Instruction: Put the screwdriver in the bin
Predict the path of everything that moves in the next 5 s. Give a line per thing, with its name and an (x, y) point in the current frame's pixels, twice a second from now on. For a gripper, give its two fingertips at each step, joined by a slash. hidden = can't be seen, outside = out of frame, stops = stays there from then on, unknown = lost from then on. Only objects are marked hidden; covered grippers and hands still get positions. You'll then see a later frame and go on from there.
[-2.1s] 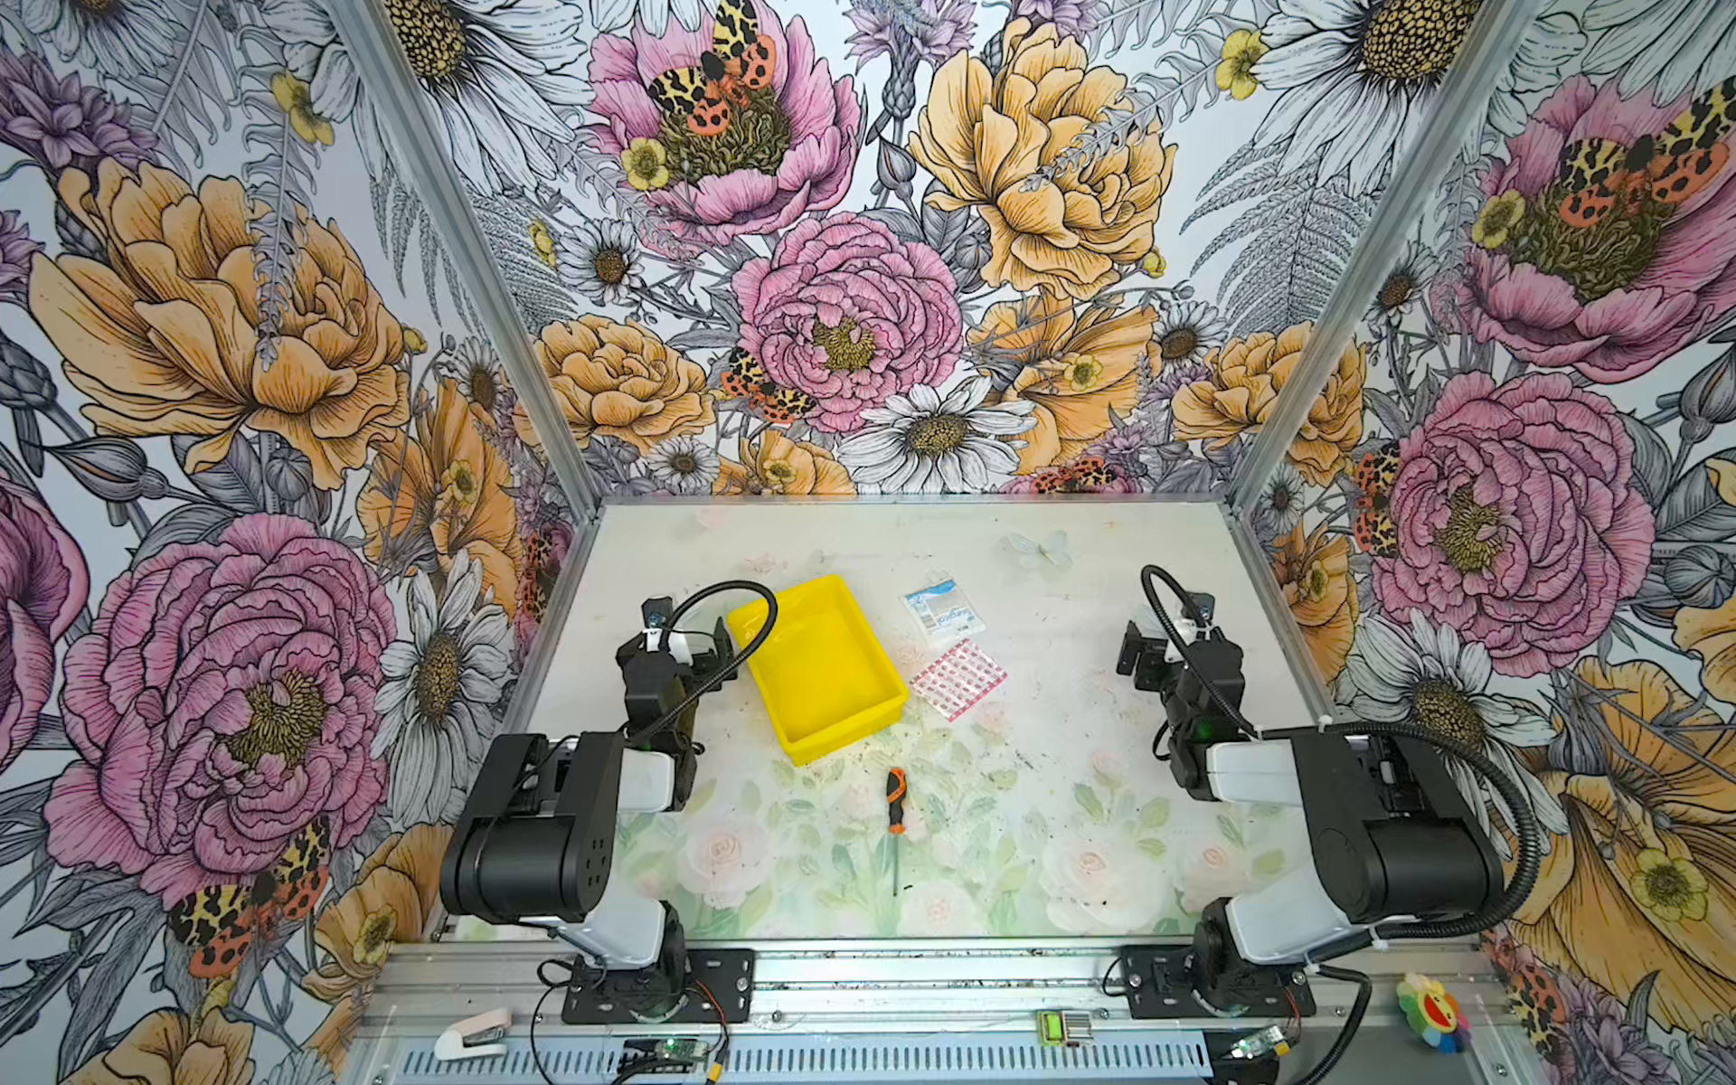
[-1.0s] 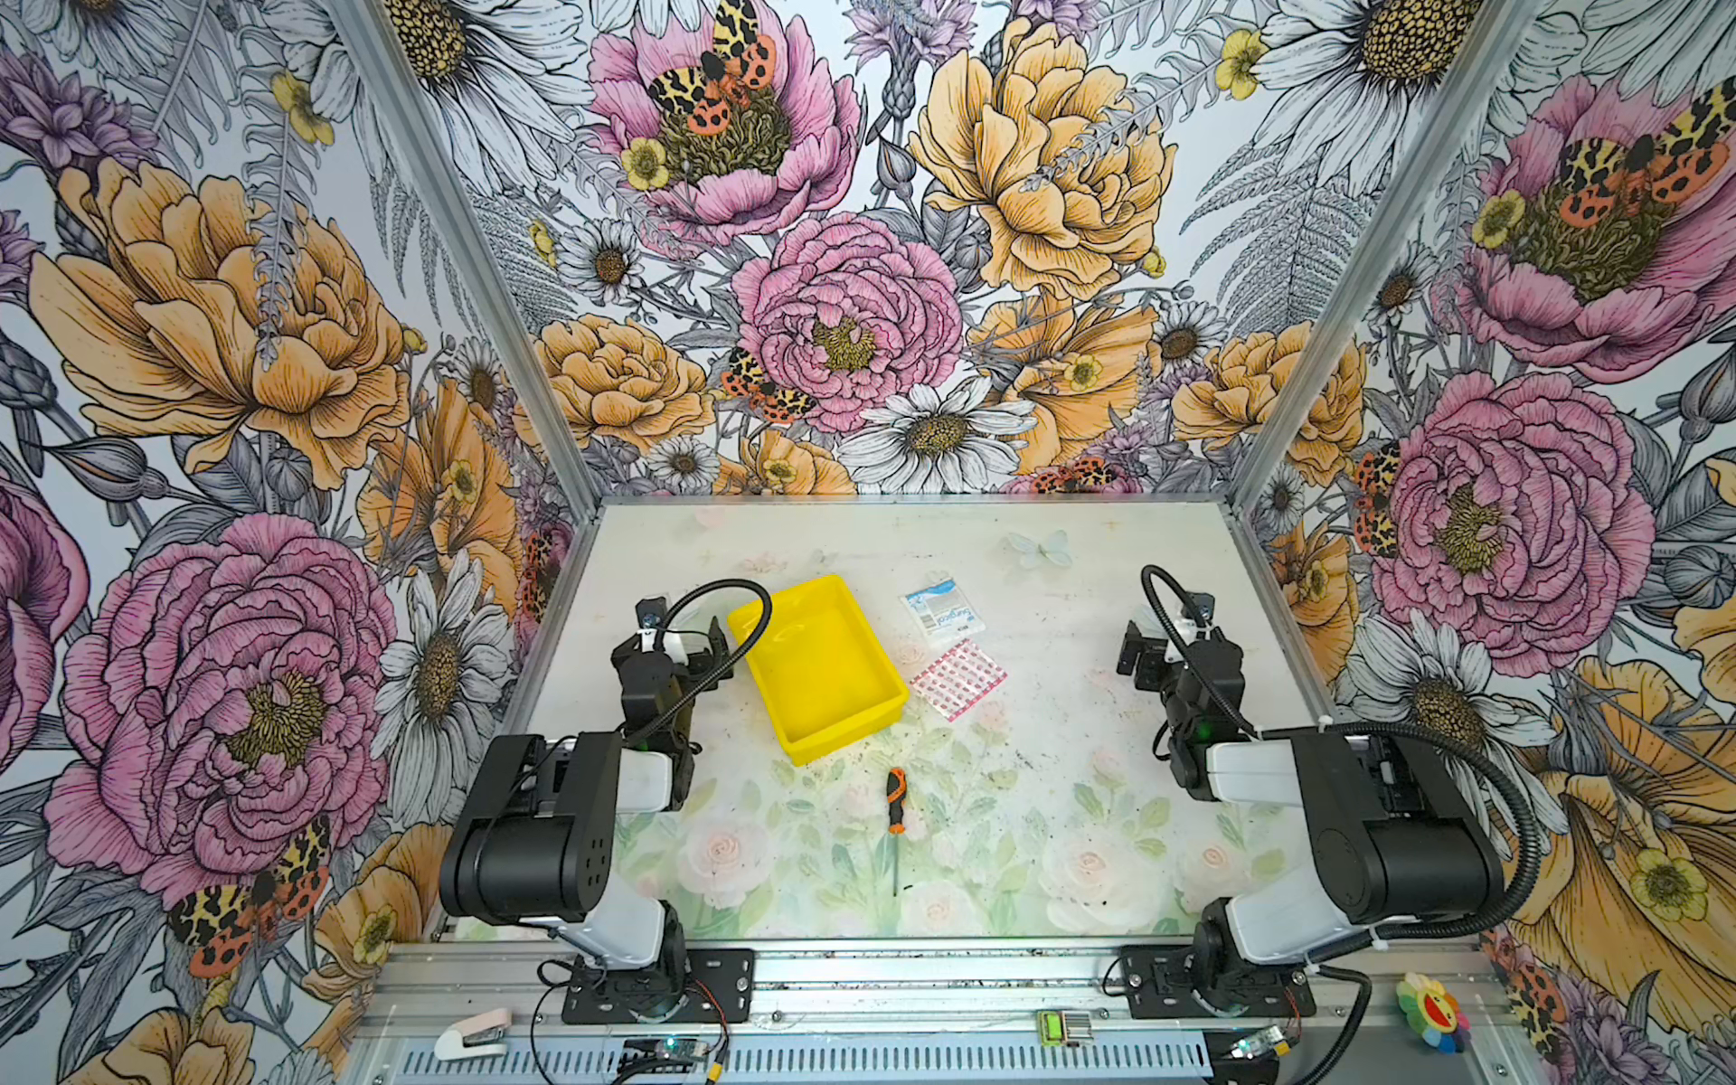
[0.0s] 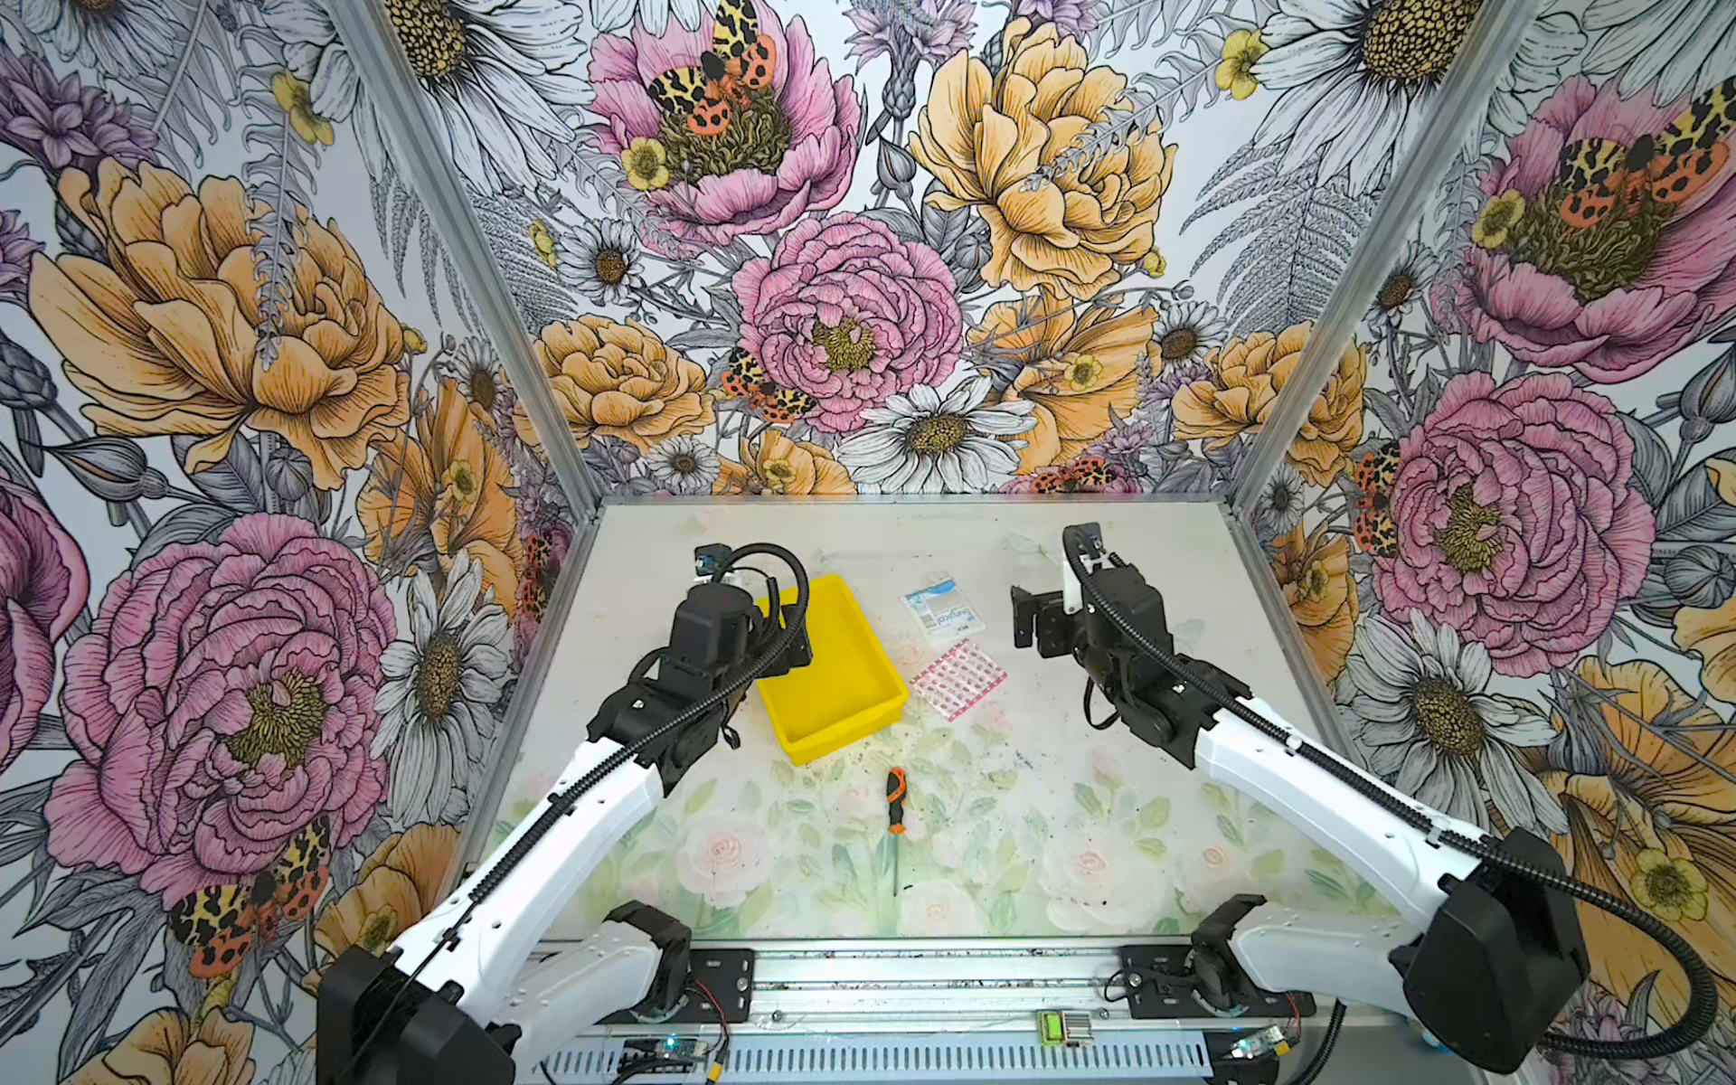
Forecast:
orange and black screwdriver: (895, 816) (895, 816) (895, 816) (895, 816) (898, 816) (905, 818) (896, 775) (875, 699) (815, 641) stops
left gripper: (738, 613)/(798, 610) (811, 679)/(866, 679) (861, 757)/(913, 756) (874, 783)/(928, 781) (882, 797)/(926, 797) (894, 797)/(921, 797) (884, 754)/(909, 753) (862, 680)/(886, 677) (800, 627)/(824, 621) stops
right gripper: (1015, 594)/(1069, 589) (982, 691)/(1033, 670) (985, 772)/(1036, 743) (975, 803)/(1026, 768) (973, 801)/(1024, 766) (976, 796)/(1028, 762) (978, 787)/(1029, 756) (977, 773)/(1029, 743) (936, 724)/(990, 696) (923, 713)/(977, 686) (923, 714)/(976, 687)

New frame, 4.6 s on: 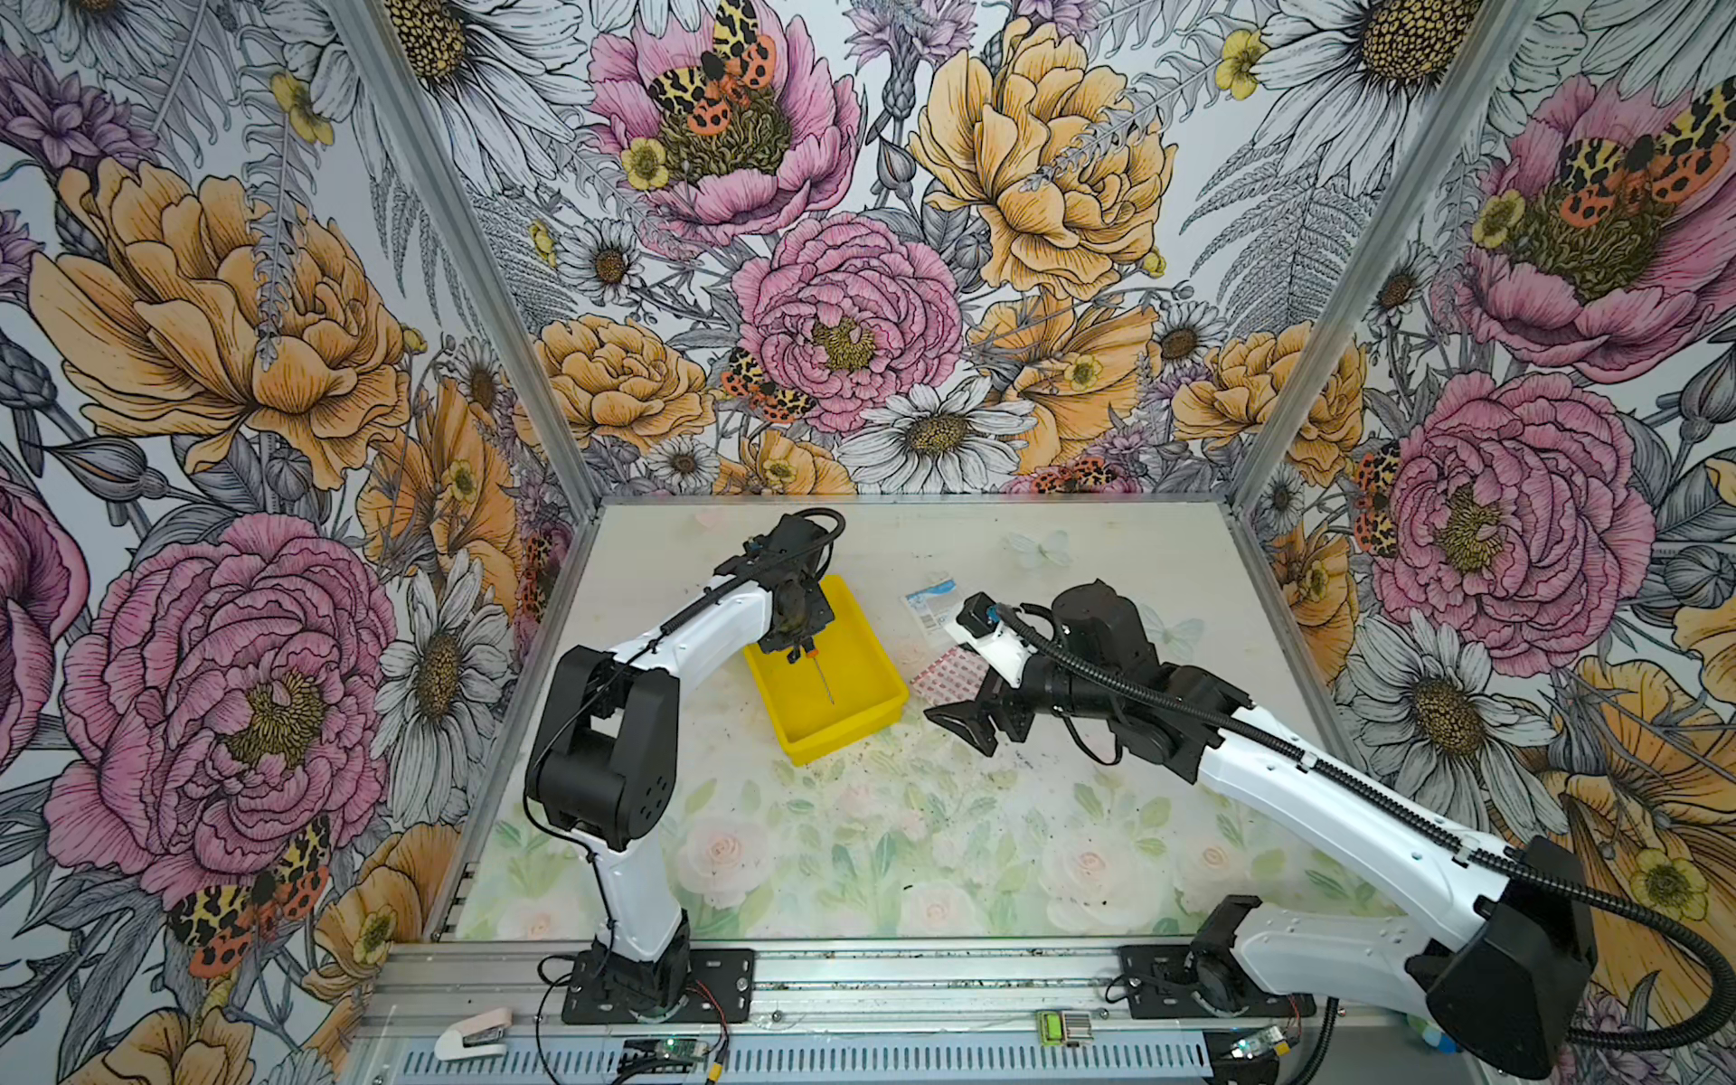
left gripper: (795, 632)/(816, 624) (801, 640)/(823, 632) (807, 649)/(829, 641) (811, 654)/(835, 646) (808, 654)/(843, 642) (806, 631)/(855, 614) (783, 642)/(835, 632) (687, 686)/(742, 684) (660, 686)/(721, 681) (653, 674)/(716, 667) (648, 651)/(708, 643)
right gripper: (922, 713)/(976, 686) (923, 714)/(976, 687) (924, 715)/(976, 688) (926, 716)/(978, 689) (930, 713)/(982, 686) (939, 704)/(993, 678) (975, 666)/(1032, 648) (1035, 654)/(1094, 647) (1106, 667)/(1165, 666) (1128, 664)/(1188, 662) (1140, 647)/(1199, 644)

